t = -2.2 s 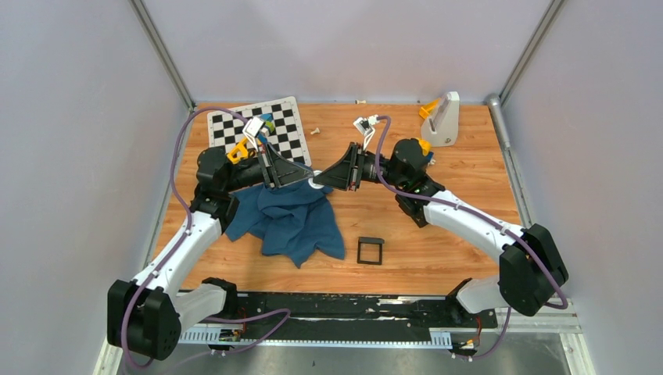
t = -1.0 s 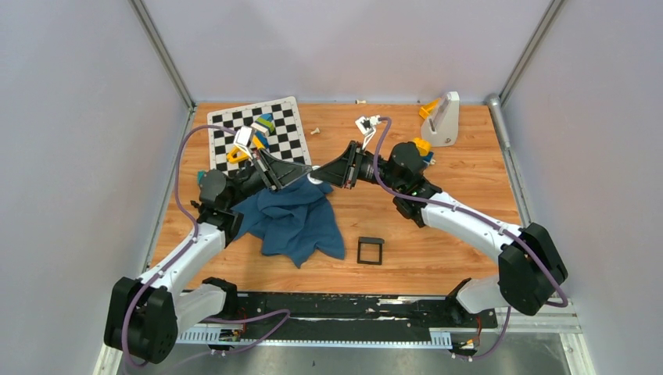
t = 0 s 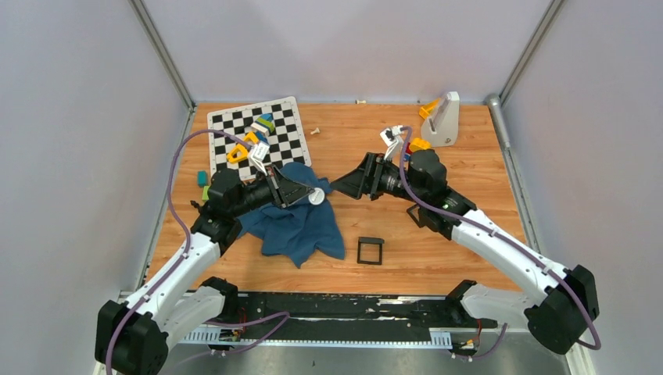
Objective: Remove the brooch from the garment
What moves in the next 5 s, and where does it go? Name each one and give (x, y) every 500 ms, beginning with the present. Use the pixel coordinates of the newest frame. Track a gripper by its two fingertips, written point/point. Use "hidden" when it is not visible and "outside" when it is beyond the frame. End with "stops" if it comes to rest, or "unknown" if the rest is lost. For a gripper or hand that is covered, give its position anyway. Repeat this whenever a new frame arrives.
round white brooch: (316, 196) (318, 208) (314, 212) (313, 211) (315, 212) (317, 213) (322, 215) (339, 223) (351, 229) hidden hidden
black square display case: (370, 251) (370, 251) (370, 251) (370, 251) (368, 250) (365, 249) (363, 247) (361, 244) stops
robot's left gripper: (314, 188)/(314, 188) (319, 201)/(319, 201) (316, 208)/(316, 208) (315, 207)/(315, 207) (314, 206)/(314, 206) (315, 207)/(315, 207) (324, 211)/(324, 211) (349, 228)/(349, 228) (358, 226)/(358, 226) (361, 230)/(361, 230) (363, 232)/(363, 232)
robot's right gripper: (331, 185)/(342, 183) (353, 208)/(375, 209) (358, 233)/(380, 227) (351, 235)/(369, 223) (354, 245)/(367, 234) (364, 241)/(368, 238) (367, 228)/(370, 227) (367, 223)/(370, 222) stops

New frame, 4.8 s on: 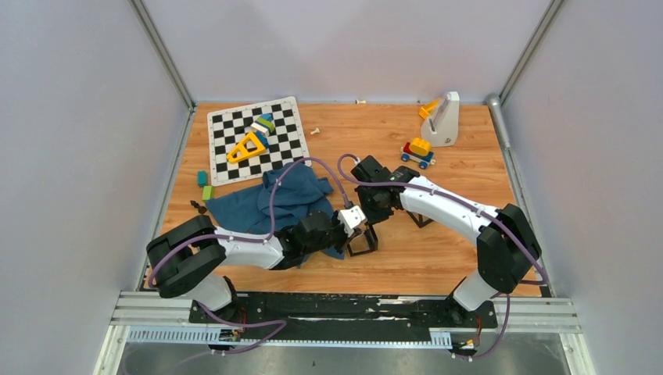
round white brooch: hidden hidden (365, 237) (364, 237) (365, 237) (367, 237) (369, 236) (382, 234) (395, 229) (401, 226) (401, 226)
black square display case: (362, 241) (364, 240) (366, 237) (365, 237) (366, 237) (368, 237) (369, 236) (382, 234) (396, 229) (402, 226) (402, 226)
robot's left gripper: (362, 232)/(362, 232) (362, 232)/(365, 238) (360, 236)/(365, 245) (351, 236)/(352, 237) (346, 243)/(346, 243) (355, 237)/(355, 237) (338, 224)/(338, 224) (287, 191)/(292, 192) (280, 189)/(296, 189) (299, 184)/(312, 187) (318, 186)/(318, 186)
robot's right gripper: (367, 223)/(371, 222) (369, 221)/(373, 221) (367, 222)/(376, 220) (371, 224)/(376, 223) (373, 226)/(374, 226) (366, 229)/(367, 229) (362, 229)/(366, 229) (346, 243)/(351, 243) (359, 227)/(373, 228) (331, 226)/(344, 226) (337, 223)/(337, 224)

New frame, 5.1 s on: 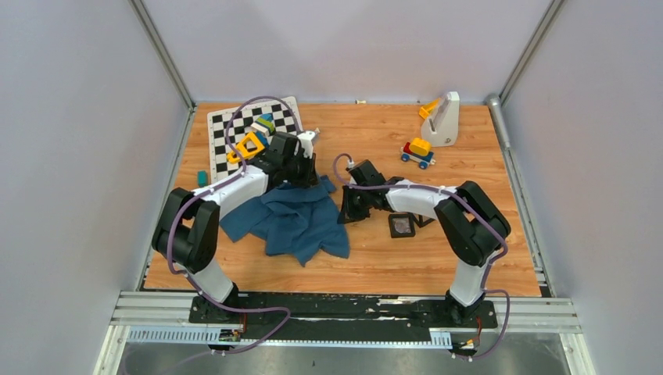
blue garment: (288, 218) (297, 164) (285, 151) (289, 183) (306, 204) (302, 208) (302, 208) (302, 208) (311, 211) (323, 217) (327, 221)
silver flower-shaped brooch: hidden hidden hidden (250, 198) (289, 214) hidden hidden hidden hidden (307, 213) (315, 206)
robot's left gripper: (318, 182)/(318, 182) (281, 83)/(281, 83) (226, 76)/(226, 76) (294, 114)/(294, 114) (331, 147)/(344, 150) (276, 177)/(296, 181) (283, 207)/(300, 212) (296, 214)/(297, 214) (293, 206)/(293, 206) (312, 210)/(312, 210) (315, 199)/(315, 199)
robot's right gripper: (340, 221)/(341, 221) (357, 125)/(358, 125) (329, 129)/(330, 129) (348, 198)/(349, 198) (361, 212)/(361, 212) (366, 210)/(367, 210) (363, 213)/(363, 213) (362, 213)/(362, 213) (370, 210)/(370, 210) (366, 207)/(383, 208) (335, 202)/(346, 206)

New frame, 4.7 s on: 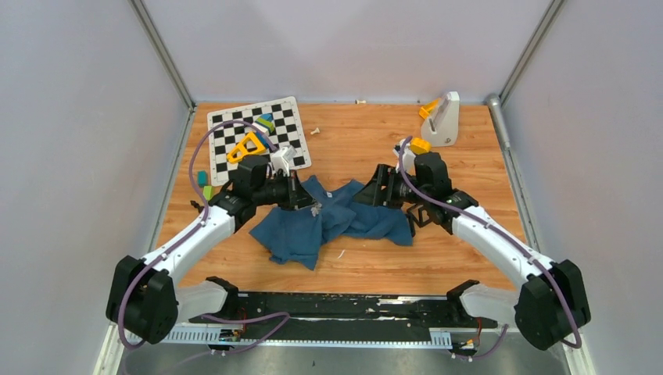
silver flower-shaped brooch: (316, 209) (314, 204) (313, 202) (311, 201) (309, 202) (307, 201) (306, 200) hidden hidden (299, 195) (313, 195)
robot's left gripper: (317, 201)/(317, 201) (312, 196)/(312, 196) (311, 193)/(311, 193) (311, 192)/(311, 192) (310, 194)/(310, 194) (310, 194)/(310, 194) (308, 193)/(308, 193) (283, 187)/(283, 187) (262, 188)/(262, 188) (299, 185)/(299, 185) (315, 185)/(315, 185)
robot's right gripper: (353, 199)/(367, 201) (326, 201)/(333, 206) (319, 200)/(322, 203) (316, 202)/(318, 204) (312, 205)/(315, 207) (310, 206)/(315, 209) (319, 209)/(328, 211) (322, 212)/(334, 213) (327, 211)/(339, 210) (330, 197)/(340, 194) (327, 204)/(335, 200)

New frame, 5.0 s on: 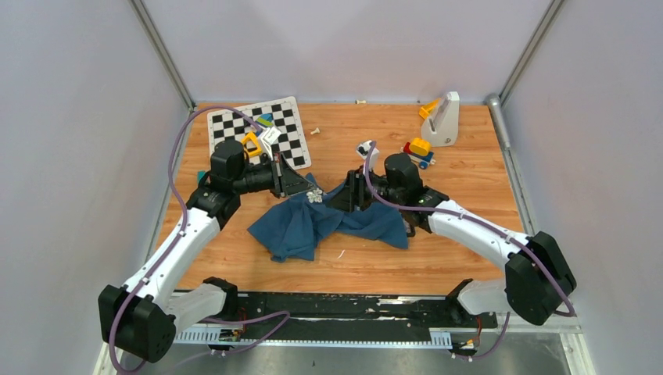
blue garment: (323, 220) (323, 220) (323, 220) (323, 220) (323, 220) (323, 220) (323, 220) (323, 220) (323, 220) (325, 219) (312, 211)
silver flower-shaped brooch: (315, 195) (316, 196) (316, 197) (317, 200) (317, 200) (316, 200) (315, 200) (316, 199) (318, 201) (324, 232) (292, 213)
robot's left gripper: (315, 185)/(315, 185) (316, 186)/(316, 186) (317, 186)/(317, 186) (318, 190)/(318, 190) (319, 191)/(319, 191) (319, 191)/(319, 191) (319, 191)/(319, 191) (318, 190)/(318, 190) (318, 192)/(318, 192) (329, 225)/(329, 225) (285, 206)/(285, 206)
robot's right gripper: (327, 204)/(334, 200) (323, 208)/(330, 203) (322, 208)/(328, 203) (321, 207)/(326, 202) (319, 206)/(324, 202) (318, 203)/(322, 201) (317, 203)/(319, 201) (318, 200)/(320, 199) (322, 198)/(328, 195) (353, 195)/(366, 194) (418, 183)/(443, 199)

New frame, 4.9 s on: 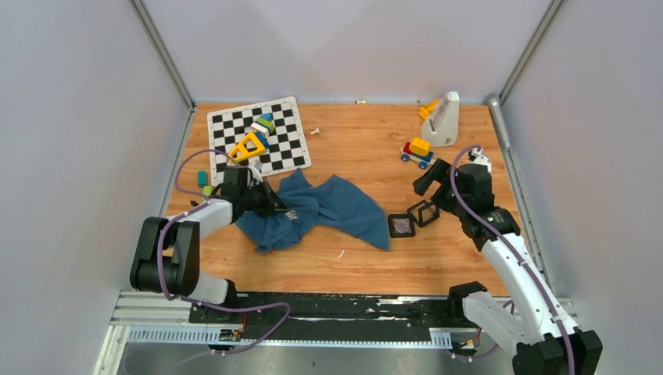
blue garment: (313, 211) (307, 209) (306, 208) (305, 209) (296, 210) (287, 210) stops
silver flower-shaped brooch: (291, 214) (299, 201) (306, 197) (317, 202) (345, 222) (338, 213) (332, 200) (333, 198) (334, 198) (338, 200) (346, 200)
black square display case: (424, 212) (424, 212) (425, 214) (428, 217) (428, 218) (428, 218) (428, 218) (428, 218) (424, 215) (413, 201) (389, 200)
robot's left gripper: (288, 207)/(288, 207) (288, 186)/(288, 186) (304, 185)/(304, 185) (316, 193)/(316, 193) (360, 226)/(360, 226) (325, 196)/(325, 196) (334, 191)/(334, 191) (334, 190)/(334, 190) (334, 191)/(334, 191) (337, 192)/(337, 192) (346, 190)/(346, 190)
robot's right gripper: (415, 183)/(441, 198) (425, 195)/(443, 214) (427, 200)/(435, 209) (429, 205)/(429, 205) (425, 189)/(448, 211) (420, 205)/(443, 225) (421, 207)/(442, 227) (421, 208)/(440, 227) (421, 209)/(437, 224) (414, 193)/(430, 208) (383, 191)/(395, 198)

